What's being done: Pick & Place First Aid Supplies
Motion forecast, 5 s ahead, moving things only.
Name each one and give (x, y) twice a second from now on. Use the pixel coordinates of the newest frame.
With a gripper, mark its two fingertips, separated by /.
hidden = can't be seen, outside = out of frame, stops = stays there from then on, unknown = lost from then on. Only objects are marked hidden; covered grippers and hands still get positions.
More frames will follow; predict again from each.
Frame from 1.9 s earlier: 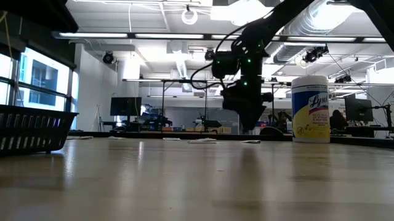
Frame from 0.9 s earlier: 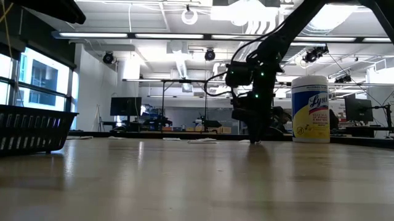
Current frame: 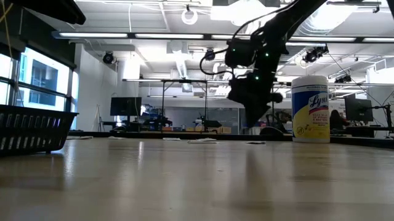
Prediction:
small square wipe packet: (255, 143) (255, 143) (252, 139) (245, 128) (237, 118) (227, 105) (214, 87) (201, 70) (192, 58) (188, 54) (141, 43)
robot's left gripper: (83, 20)/(77, 19) (83, 20)/(77, 19) (83, 20)/(76, 19) (82, 20)/(76, 19) (118, 46)/(116, 46) (163, 61)/(163, 58) (185, 62)/(186, 57) (187, 59)/(188, 52) (186, 62)/(190, 51) (187, 56)/(187, 55) (159, 53)/(158, 53)
robot's right gripper: (249, 128)/(250, 128) (258, 131)/(266, 129) (264, 141)/(271, 139) (262, 145)/(267, 144) (259, 134)/(259, 134) (230, 95)/(230, 95) (216, 53)/(216, 53) (210, 62)/(210, 62) (203, 61)/(203, 61) (199, 53)/(199, 53) (200, 32)/(208, 35)

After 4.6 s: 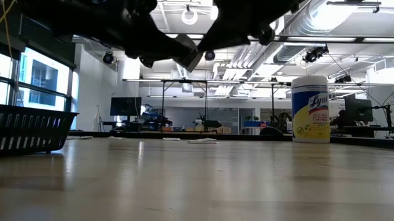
small square wipe packet: (187, 53) (129, 41) (15, 66) hidden hidden hidden hidden hidden hidden hidden hidden
wrapped adhesive bandage: (202, 142) (202, 142) (202, 142) (202, 142) (202, 142) (202, 142) (202, 142) (202, 142) (203, 142) (205, 142) (196, 134)
robot's left gripper: (186, 53)/(186, 53) (138, 44)/(138, 44) (13, 68)/(12, 68) outside outside (100, 61)/(100, 62) (167, 74)/(169, 74) (191, 121)/(198, 121) (192, 134)/(200, 135) (188, 144)/(194, 145) (187, 147)/(188, 148)
robot's right gripper: (199, 49)/(199, 49) (199, 32)/(208, 35) (196, 40)/(207, 45) (194, 46)/(203, 50) (193, 46)/(201, 51) (190, 82)/(198, 83) (203, 69)/(211, 69) (239, 26)/(247, 32) (249, 32)/(256, 37) (248, 32)/(255, 37) (246, 36)/(253, 40)

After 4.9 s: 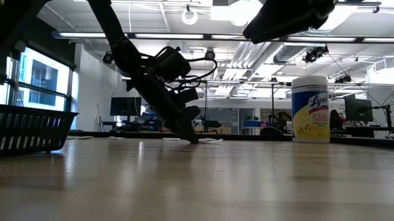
wrapped adhesive bandage: (206, 142) (155, 103) (125, 80) hidden hidden hidden hidden hidden hidden hidden hidden
robot's left gripper: (187, 149)/(187, 149) (173, 124)/(173, 124) (51, 50)/(51, 50) outside outside outside (114, 82)/(118, 84) (104, 103)/(110, 105) (89, 120)/(96, 123) (87, 132)/(93, 135) (81, 133)/(87, 137)
robot's right gripper: (246, 36)/(253, 40) (247, 38)/(254, 43) (247, 38)/(253, 42) (237, 49)/(245, 52) (234, 51)/(243, 54) (233, 50)/(242, 53) (230, 46)/(239, 50) (229, 62)/(237, 64) (227, 74)/(236, 74) stops

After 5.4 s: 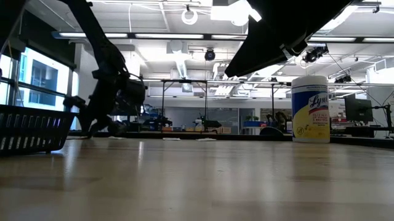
wrapped adhesive bandage: (81, 138) (79, 138) (74, 112) (70, 91) hidden hidden hidden hidden hidden hidden hidden
robot's left gripper: (80, 136)/(84, 139) (83, 136)/(84, 137) (102, 108)/(102, 108) (55, 80)/(55, 80) outside outside outside outside (72, 76)/(72, 76) (81, 102)/(89, 106) (70, 120)/(81, 122)
robot's right gripper: (228, 74)/(236, 74) (227, 73)/(236, 73) (227, 73)/(236, 72) (225, 71)/(234, 70) (222, 74)/(231, 72) (210, 77)/(221, 76) (195, 74)/(206, 77) (195, 74)/(206, 77) (192, 71)/(203, 75) stops

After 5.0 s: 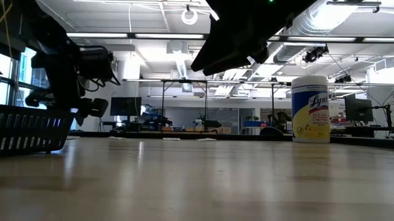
wrapped adhesive bandage: (70, 138) (70, 138) (71, 138) (71, 138) (76, 138) (99, 140) (110, 141) (110, 141) (114, 141) (122, 141) (129, 141)
robot's left gripper: (70, 120)/(81, 122) (67, 131)/(77, 132) (66, 138)/(76, 139) (69, 142)/(71, 142) (76, 140)/(76, 140) (108, 130)/(108, 130) (118, 123)/(119, 123) (120, 129)/(128, 127) (115, 134)/(125, 133) (124, 136)/(133, 135) (141, 128)/(149, 127)

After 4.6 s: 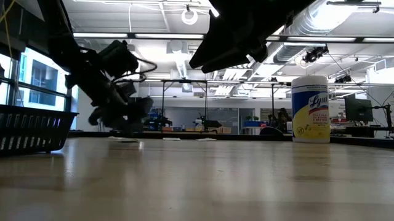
wrapped adhesive bandage: (128, 141) (129, 141) (129, 141) (131, 140) (95, 120) (33, 87) hidden hidden hidden hidden hidden
robot's left gripper: (132, 132)/(140, 131) (135, 131)/(144, 129) (135, 141)/(144, 140) (141, 141)/(141, 141) (145, 117)/(145, 117) (49, 37)/(49, 37) (10, 95)/(10, 95) (25, 102)/(11, 101) (74, 14)/(62, 8) (104, 52)/(100, 51) (108, 61)/(105, 60)
robot's right gripper: (191, 65)/(203, 70) (191, 65)/(203, 70) (191, 65)/(202, 70) (191, 65)/(202, 70) (191, 65)/(202, 69) (192, 65)/(202, 69) (185, 62)/(196, 66) (197, 109)/(210, 107) (199, 132)/(210, 131) (198, 133)/(204, 132) (215, 135)/(217, 131)

